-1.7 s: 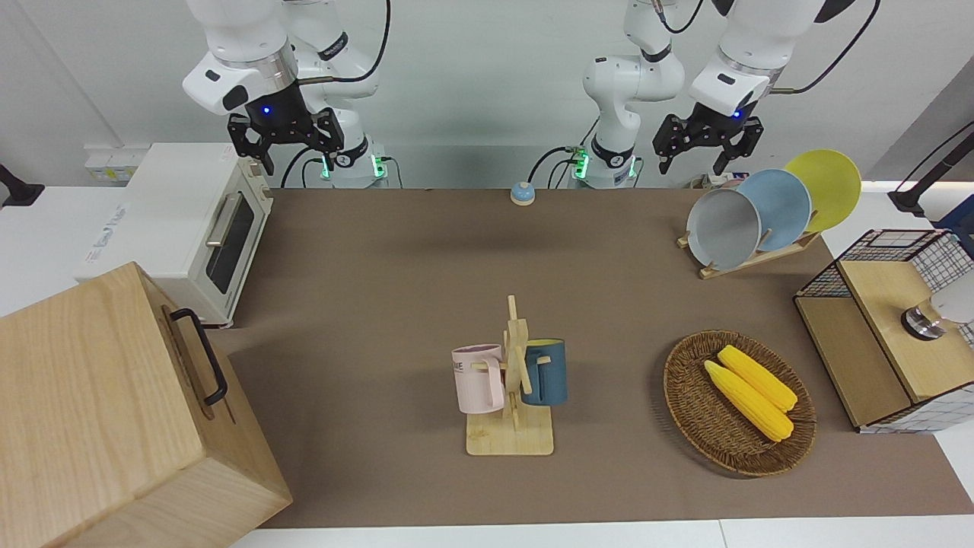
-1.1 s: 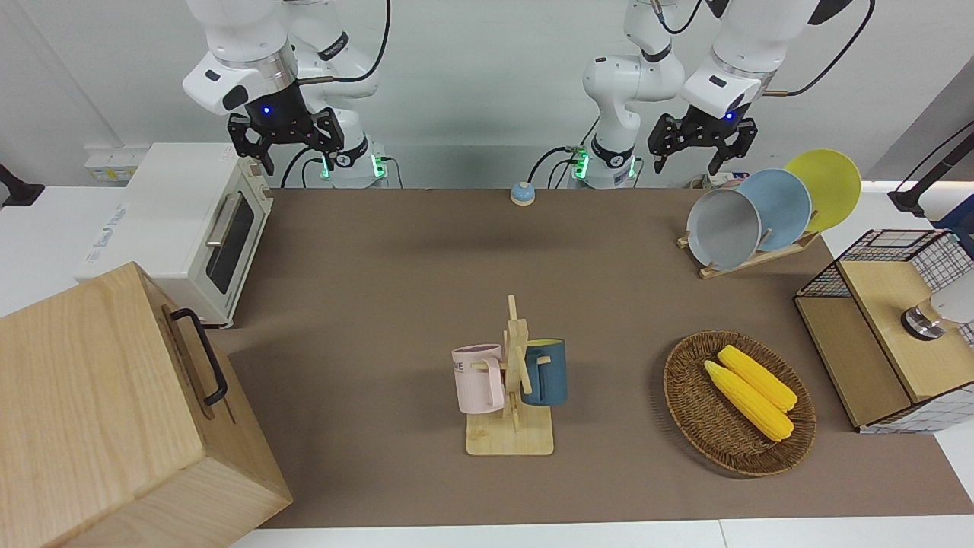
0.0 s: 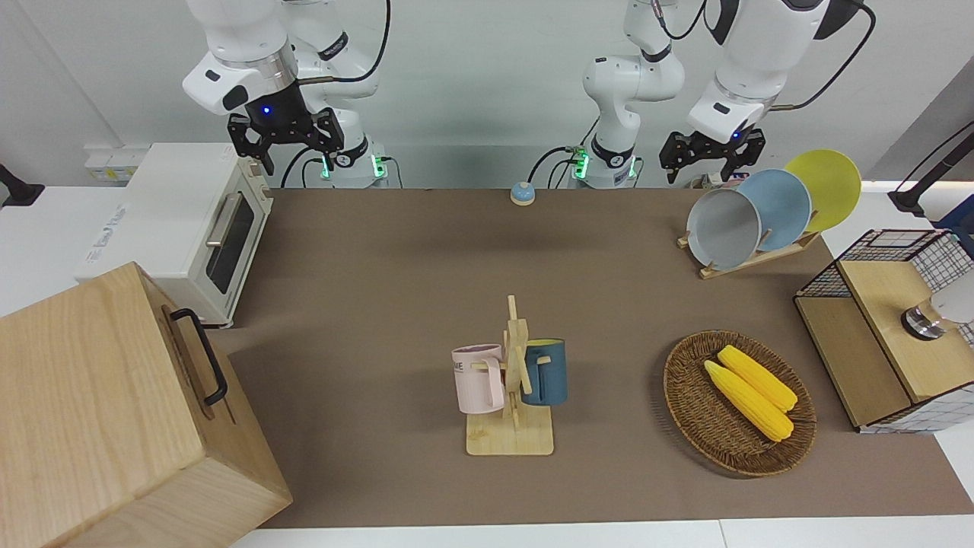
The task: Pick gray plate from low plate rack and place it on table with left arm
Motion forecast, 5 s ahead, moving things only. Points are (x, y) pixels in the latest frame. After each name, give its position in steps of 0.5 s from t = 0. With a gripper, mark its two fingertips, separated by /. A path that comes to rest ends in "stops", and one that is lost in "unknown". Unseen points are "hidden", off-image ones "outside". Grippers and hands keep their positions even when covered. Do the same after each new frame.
robot's left gripper: (673, 180)/(722, 178) (715, 173)/(764, 171) (733, 182)/(782, 177) (729, 191)/(777, 185) (727, 201)/(776, 196) (731, 209)/(778, 203) (727, 215)/(773, 210) (729, 216)/(774, 211) (728, 221)/(772, 216) (741, 225)/(759, 223) (742, 225)/(753, 224)

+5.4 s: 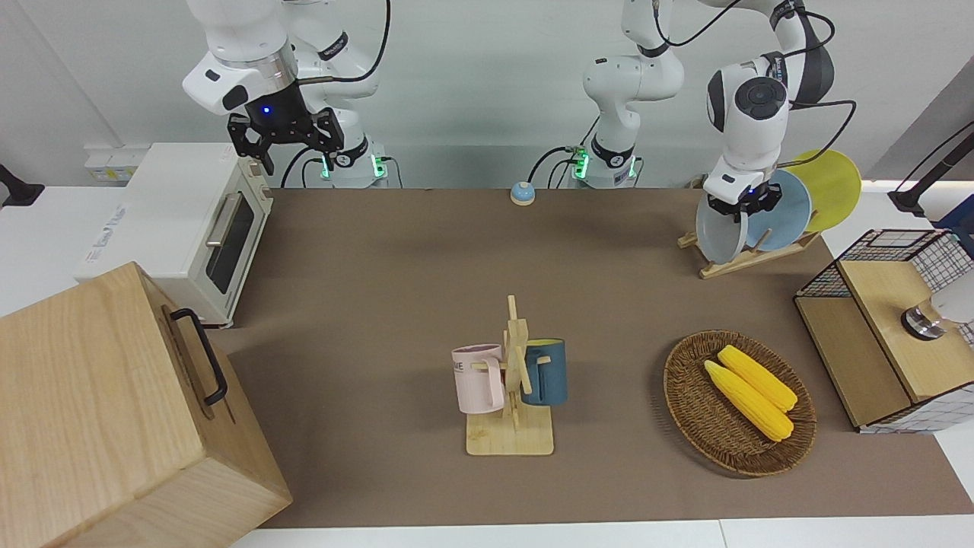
gray plate: (721, 224) (722, 215) (706, 195) (670, 192) (651, 192) (626, 203) (629, 214) (626, 219) (616, 228) (612, 237) (612, 247)
robot's left gripper: (738, 215)/(744, 214) (736, 196)/(743, 195) (717, 186)/(723, 185) (685, 188)/(691, 188) (668, 193)/(673, 193) (645, 207)/(649, 208) (650, 218)/(653, 220) (642, 230)/(645, 232) (635, 233)/(639, 235) (629, 231)/(645, 240) (636, 228)/(666, 243)

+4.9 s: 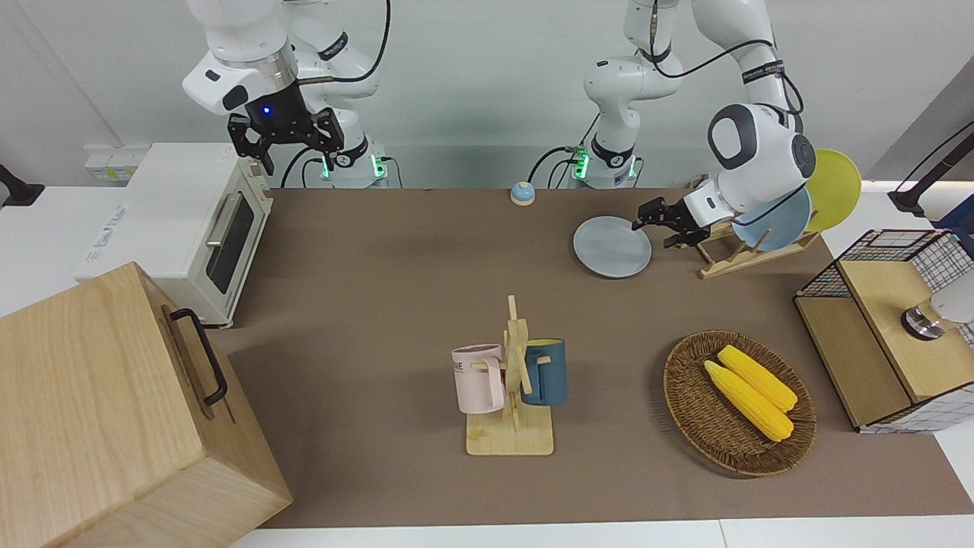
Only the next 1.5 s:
robot's left gripper: (635, 227)/(664, 243) (634, 224)/(669, 236) (654, 209)/(696, 219) (676, 197)/(722, 207)

